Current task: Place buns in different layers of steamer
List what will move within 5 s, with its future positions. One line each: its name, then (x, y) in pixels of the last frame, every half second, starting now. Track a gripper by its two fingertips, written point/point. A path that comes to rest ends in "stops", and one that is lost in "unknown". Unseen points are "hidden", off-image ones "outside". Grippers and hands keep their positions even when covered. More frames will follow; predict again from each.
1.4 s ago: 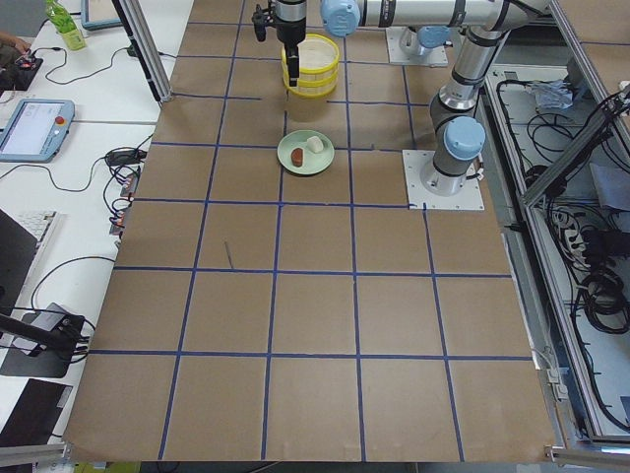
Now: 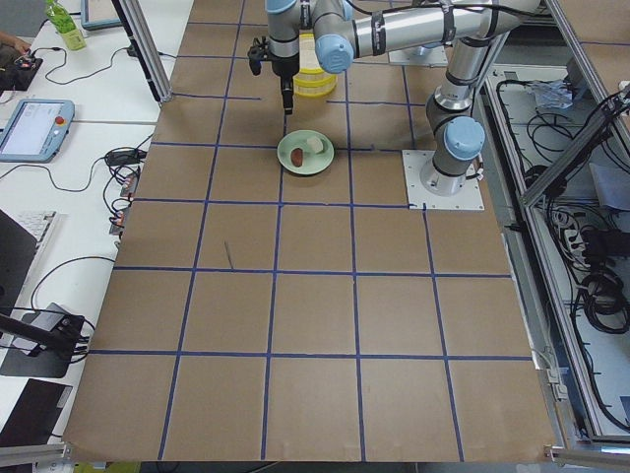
white bun: (315, 144) (315, 144) (315, 144) (315, 144) (315, 144) (315, 144) (314, 142) (311, 138) (308, 133) (309, 96) (311, 68)
yellow steamer layer: (311, 58) (311, 58) (311, 58) (310, 57) (307, 54) (303, 37) (301, 25) (302, 19) (303, 13) stops
robot's left gripper: (289, 114)/(288, 94) (288, 133)/(286, 113) (295, 143)/(292, 123) (302, 148)/(300, 128) (305, 145)/(301, 126) (308, 146)/(304, 128) (312, 148)/(308, 131) (310, 145)/(308, 138) (300, 127)/(300, 126) (300, 86)/(300, 86) (305, 64)/(305, 63)
robot's right gripper: (305, 28)/(307, 15) (305, 40)/(307, 28) (308, 43)/(309, 34) (310, 43)/(310, 37) (311, 39)/(311, 38) (307, 24)/(307, 23) (306, 0)/outside outside stops

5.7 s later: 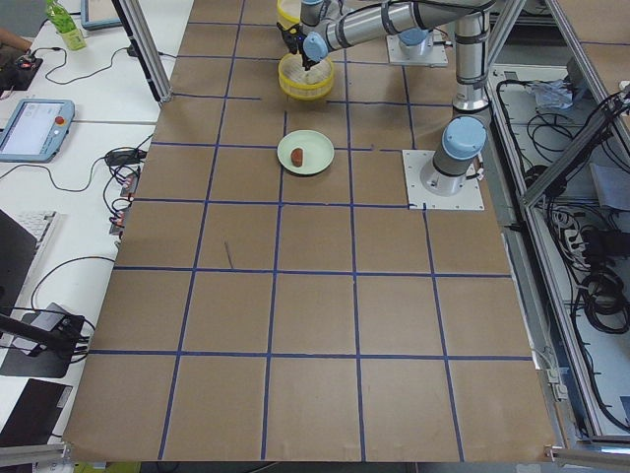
brown bun: (297, 157) (297, 157) (297, 157) (297, 157) (297, 157) (297, 157) (297, 157) (292, 148) (287, 139) (281, 130) (283, 117)
yellow steamer layer: (303, 13) (303, 13) (303, 13) (303, 13) (303, 13) (303, 14) (301, 18) (303, 29) (304, 41) (306, 53) (306, 55)
robot's left gripper: (309, 72)/(305, 65) (301, 80)/(295, 62) (287, 113)/(284, 94) (298, 149)/(296, 129) (301, 159)/(299, 139) (299, 161)/(297, 141) (299, 161)/(298, 144) (299, 157)/(299, 152) (291, 151)/(290, 149) (284, 129)/(284, 127) (281, 108)/(280, 107)
robot's right gripper: outside outside outside outside outside outside (306, 2)/(306, 1) (305, 26)/(305, 25) (308, 34)/(308, 32) stops

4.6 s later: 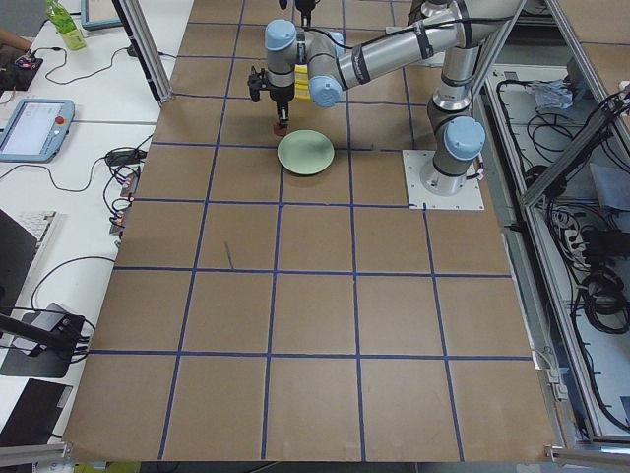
brown bun: (281, 128) (284, 115) (287, 102) (290, 92) (291, 92) (291, 93) (291, 93) (291, 92) (290, 91) (290, 84) (293, 67)
robot's left gripper: (283, 126)/(283, 124) (282, 104)/(281, 103) (290, 91)/(289, 90) (294, 91)/(294, 89) (295, 92)/(295, 90) (295, 92)/(295, 91) (295, 93)/(295, 91) (295, 92)/(294, 91) (294, 92)/(294, 90) (293, 86)/(292, 85) (298, 61)/(298, 60)
robot's right gripper: (308, 37)/(309, 36) (309, 38)/(309, 37) (308, 38)/(308, 37) (308, 38)/(308, 37) (307, 38)/(308, 37) (310, 41)/(310, 39) (310, 41)/(310, 40) (309, 42)/(310, 41) (307, 39)/(307, 34) (303, 4)/outside outside

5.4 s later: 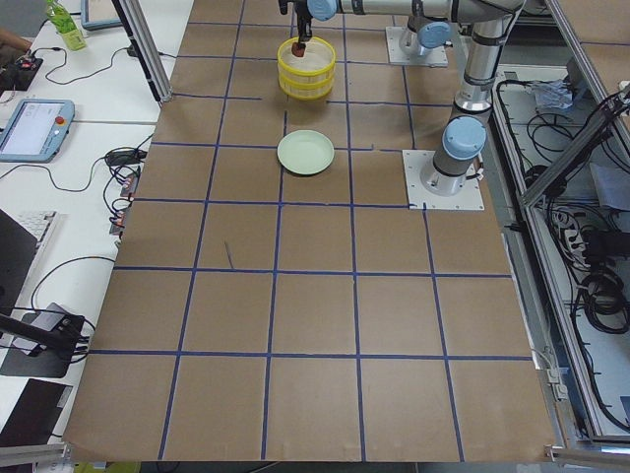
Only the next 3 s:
robot's left gripper: (301, 49)/(301, 47) (303, 54)/(302, 52) (305, 59)/(300, 45) (289, 59)/(286, 40) (286, 77)/(287, 56) (306, 83)/(306, 61) (308, 82)/(308, 60)

